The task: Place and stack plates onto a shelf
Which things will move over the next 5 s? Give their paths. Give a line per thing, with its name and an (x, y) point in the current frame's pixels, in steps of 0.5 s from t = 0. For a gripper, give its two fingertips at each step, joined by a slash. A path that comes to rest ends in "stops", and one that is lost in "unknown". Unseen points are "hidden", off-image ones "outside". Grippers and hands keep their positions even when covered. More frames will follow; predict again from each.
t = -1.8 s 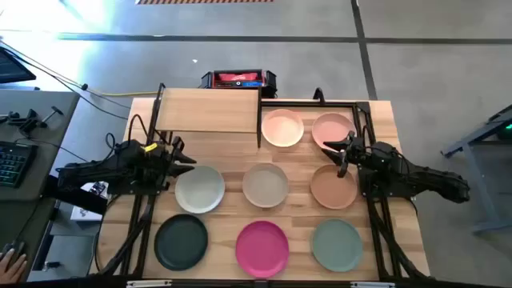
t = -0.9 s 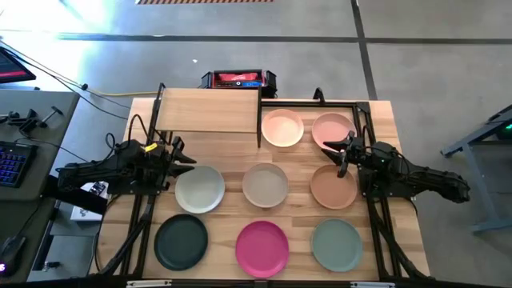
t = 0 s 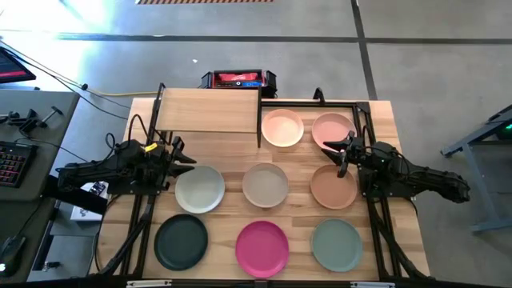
robot's left gripper: (196, 164)/(195, 168) (196, 164)/(195, 168) (196, 164)/(195, 168) (196, 164)/(195, 168) (196, 164)/(195, 168) (196, 164)/(195, 168) (196, 163)/(195, 167) (197, 154)/(196, 158) (196, 146)/(196, 149) (181, 127)/(180, 130) (173, 122)/(172, 125)
robot's right gripper: (321, 149)/(323, 143) (321, 149)/(323, 143) (321, 149)/(323, 143) (321, 149)/(323, 143) (321, 149)/(323, 143) (322, 146)/(323, 142) (336, 133)/(336, 128) (338, 113)/(342, 109) (326, 116)/(331, 112) (314, 117)/(318, 111) (313, 116)/(319, 109)

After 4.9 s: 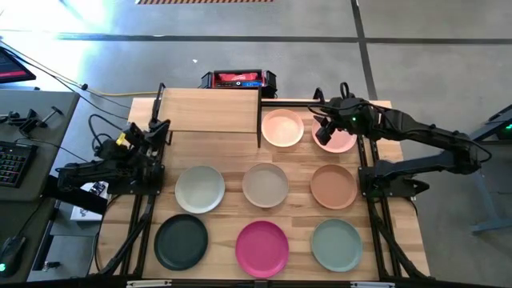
robot's left gripper: (171, 122)/(170, 125) (170, 113)/(170, 116) (187, 114)/(188, 118) (196, 124)/(197, 127) stops
robot's right gripper: (314, 116)/(319, 110) (316, 111)/(323, 104) (318, 117)/(326, 112) (313, 132)/(320, 127) (311, 140)/(318, 135) (312, 144)/(319, 139) (313, 146)/(320, 141) (314, 145)/(319, 142) (316, 144)/(317, 143) (325, 147)/(325, 147) (323, 150)/(323, 150)

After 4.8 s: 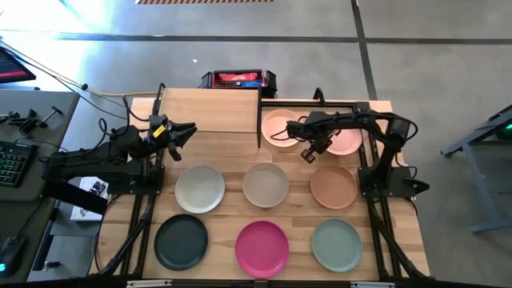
light pink plate: (340, 134) (333, 131) (326, 127) (318, 123) (304, 102) (292, 95) (276, 105) (269, 112) (268, 118) (268, 123) (267, 126)
robot's left gripper: (196, 125)/(198, 128) (197, 126)/(198, 129) (199, 130)/(200, 134) (200, 132)/(201, 136) (205, 134)/(207, 139) (209, 129)/(210, 130) (212, 122)/(213, 122) (215, 118)/(214, 117) (215, 112)/(218, 111) (231, 122)/(234, 121) (239, 125)/(242, 123)
robot's right gripper: (324, 149)/(324, 149) (322, 148)/(322, 148) (320, 144)/(320, 144) (306, 136)/(306, 136) (301, 115)/(301, 115) (291, 116)/(291, 116) (280, 132)/(280, 132) (278, 134)/(278, 134) (278, 135)/(278, 135) (283, 142)/(283, 142) (284, 149)/(284, 149)

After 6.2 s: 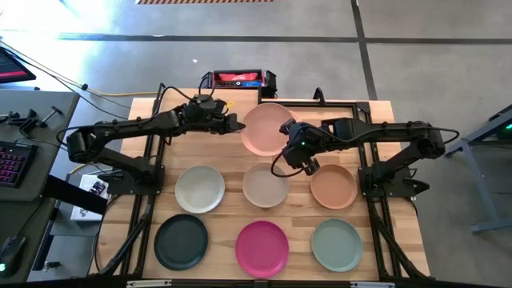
light pink plate: (268, 130) (267, 128) (266, 125) (261, 118) (245, 108) (228, 103) (228, 103) (232, 104) (232, 106) (236, 107) (238, 107)
robot's left gripper: (245, 127)/(245, 127) (245, 125)/(245, 125) (244, 124)/(244, 124) (242, 120)/(242, 120) (223, 110)/(224, 110) (202, 108)/(202, 108) (206, 110)/(206, 110) (211, 109)/(211, 108) (209, 107)/(211, 106) (207, 98)/(209, 97) (216, 107)/(218, 106)
robot's right gripper: (284, 150)/(284, 150) (282, 148)/(282, 148) (282, 147)/(281, 145) (285, 141)/(284, 137) (294, 139)/(293, 135) (293, 140)/(292, 136) (293, 141)/(292, 137) (293, 143)/(292, 139) (293, 144)/(292, 139) (294, 144)/(293, 140) (293, 149)/(293, 145)

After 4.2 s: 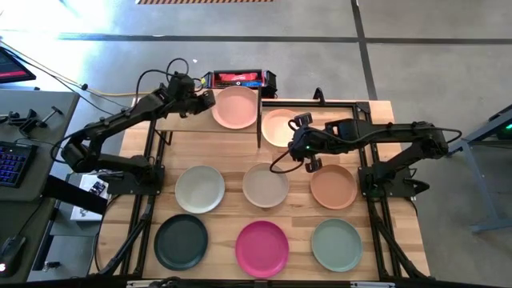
robot's left gripper: (211, 105)/(214, 104) (209, 97)/(210, 96) (219, 105)/(221, 105) (221, 112)/(223, 112) (217, 114)/(219, 113) (215, 114)/(217, 114) (208, 111)/(211, 111) (210, 113)/(212, 113) (215, 139)/(216, 140) (217, 163)/(219, 165) (216, 176)/(217, 178)
robot's right gripper: (294, 144)/(293, 140) (294, 144)/(293, 140) (293, 150)/(292, 145) (293, 150)/(292, 145) (293, 150)/(292, 145) (293, 150)/(293, 145) (294, 150)/(293, 145) (293, 151)/(293, 146) (292, 159)/(292, 154) (292, 173)/(293, 169) (287, 194)/(289, 191)

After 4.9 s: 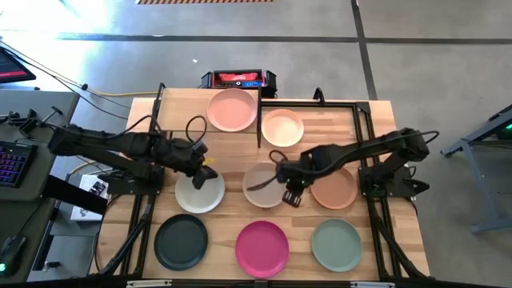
magenta plate: (262, 249) (262, 249) (262, 249) (262, 249) (262, 249) (263, 246) (265, 240) (263, 224) (258, 203) (254, 191) (249, 184)
robot's left gripper: (216, 174)/(217, 176) (215, 187)/(216, 189) (218, 197)/(219, 200) (217, 202)/(217, 205) (217, 201)/(218, 204) (219, 200)/(220, 204) (222, 193)/(224, 197) (226, 184)/(229, 188) (228, 179)/(231, 183) (229, 171)/(233, 174) (229, 169)/(233, 173)
robot's right gripper: (289, 189)/(291, 186) (276, 216)/(278, 212) (276, 229)/(281, 223) (277, 232)/(281, 226) (277, 232)/(281, 226) (279, 232)/(279, 231) (281, 228)/(281, 228) (279, 206)/(279, 206) (275, 184)/(275, 184) (270, 173)/(270, 173) (265, 168)/(265, 168)

